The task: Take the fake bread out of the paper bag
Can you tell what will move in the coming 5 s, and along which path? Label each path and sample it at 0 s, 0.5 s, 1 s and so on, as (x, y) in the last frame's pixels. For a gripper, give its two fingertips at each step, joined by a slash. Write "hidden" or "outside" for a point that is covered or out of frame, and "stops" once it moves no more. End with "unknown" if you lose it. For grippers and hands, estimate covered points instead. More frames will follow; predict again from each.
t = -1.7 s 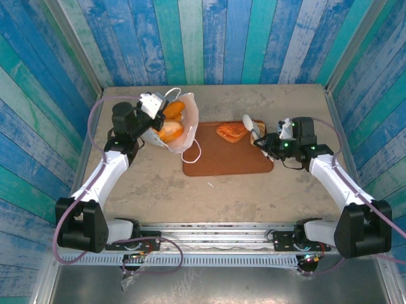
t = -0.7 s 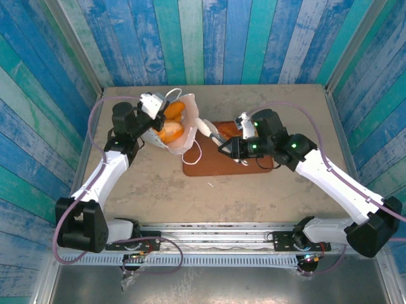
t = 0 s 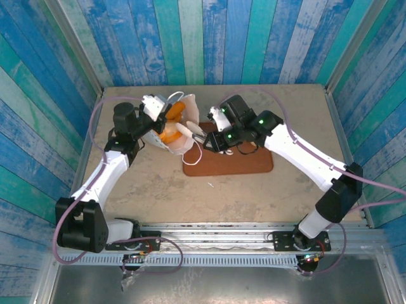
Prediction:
white-tipped metal tongs: (202, 137) (196, 136) (190, 134) (188, 135) (190, 137) (192, 137) (189, 136) stops
right gripper: (204, 146)/(209, 136) (198, 143)/(203, 133) (193, 140)/(197, 130) (191, 140)/(196, 130) (192, 141)/(197, 132) (194, 142)/(198, 131) (191, 141)/(196, 130) stops

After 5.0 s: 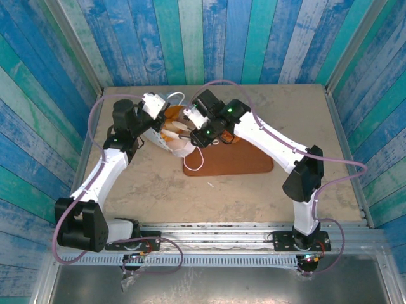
white-tipped metal tongs: (188, 134) (187, 134) (186, 134) (195, 132) (209, 135) (234, 142) (262, 152) (273, 165) (275, 168) (275, 165) (274, 160)
small ridged orange roll: (169, 125) (168, 126) (168, 128) (173, 125) (184, 123) (211, 128) (244, 137) (258, 155) (261, 160) stops
right gripper: (191, 139)/(195, 131) (190, 138)/(193, 132) (188, 138)/(192, 132) (196, 137)/(200, 132) (212, 142)/(216, 136) (236, 151)/(241, 145) (262, 161)/(267, 155) (271, 172)/(276, 165) (273, 174)/(278, 165) (273, 172)/(278, 163) (272, 167)/(277, 159)

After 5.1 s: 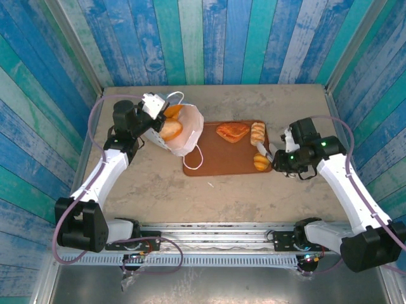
white-tipped metal tongs: (273, 159) (239, 153) (204, 146) (192, 143) (187, 140) (183, 138) (181, 136) (179, 136) (178, 136) (181, 135) (186, 135)
right gripper: (272, 166)/(277, 158) (239, 160)/(244, 151) (206, 154)/(211, 144) (195, 150)/(201, 139) (190, 148)/(197, 136) (188, 146)/(194, 134) (186, 145)/(192, 133) (184, 145)/(190, 133) (184, 145)/(190, 133) (185, 145)/(191, 133) (187, 143)/(195, 133)

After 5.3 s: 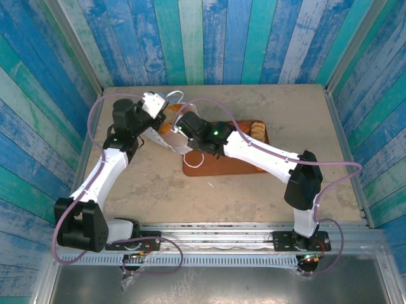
white-tipped metal tongs: (188, 136) (197, 141) (218, 144) (235, 152) (252, 160) (258, 164) (252, 167) (249, 168) (247, 167) (242, 159) (230, 158)
floured oval bread loaf: (166, 122) (171, 121) (183, 119) (208, 128) (233, 138) (242, 144) (239, 151) (239, 156) (239, 158) stops
right gripper: (188, 144)/(196, 134) (195, 151)/(204, 141) (214, 156)/(224, 144) (230, 163)/(242, 152) (246, 170)/(259, 160) (250, 174)/(265, 165) (245, 175)/(260, 168) (242, 175)/(257, 169) (240, 174)/(256, 167) (236, 166)/(251, 160) (224, 165)/(237, 159)

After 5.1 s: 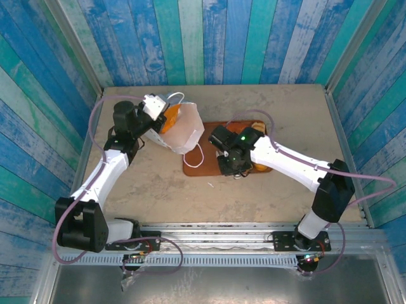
white-tipped metal tongs: (228, 158) (227, 156) (226, 154) (219, 149) (200, 142) (191, 139) (185, 138) (180, 136) (175, 135) (171, 134) (176, 136)
right gripper: (221, 165)/(233, 159) (221, 161)/(233, 156) (221, 158)/(232, 153) (215, 154)/(224, 148) (198, 149)/(207, 141) (189, 146)/(197, 138) (181, 144)/(189, 137) (175, 141)/(183, 134) (171, 141)/(179, 135) (169, 141)/(176, 136) (175, 143)/(181, 137)

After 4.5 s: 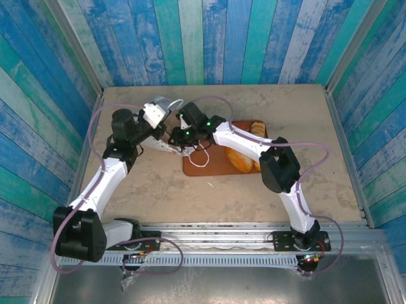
white paper bag: (167, 127) (169, 127) (170, 127) (171, 127) (170, 126) (171, 123) stops
white-tipped metal tongs: (171, 134) (176, 136) (181, 137) (190, 138) (208, 141) (227, 144) (228, 151) (219, 156) (209, 157) (209, 158) (216, 160)
long orange baguette: hidden hidden hidden (170, 128) (186, 125) (206, 125) (210, 137) (202, 147) (193, 150) (191, 152) (195, 152)
left gripper: (170, 111)/(168, 113) (170, 110)/(168, 113) (169, 110)/(167, 112) (167, 108)/(166, 111) (166, 106)/(164, 109) (164, 103)/(162, 105) (161, 101)/(159, 103) stops
right gripper: (169, 141)/(176, 136) (175, 143)/(181, 137) (181, 145)/(187, 139) (190, 147)/(195, 141) (208, 152)/(214, 147) (227, 156)/(233, 151) (228, 161)/(234, 156) (219, 165)/(225, 159) (210, 165)/(216, 159) (210, 166)/(216, 160) (216, 167)/(222, 161)

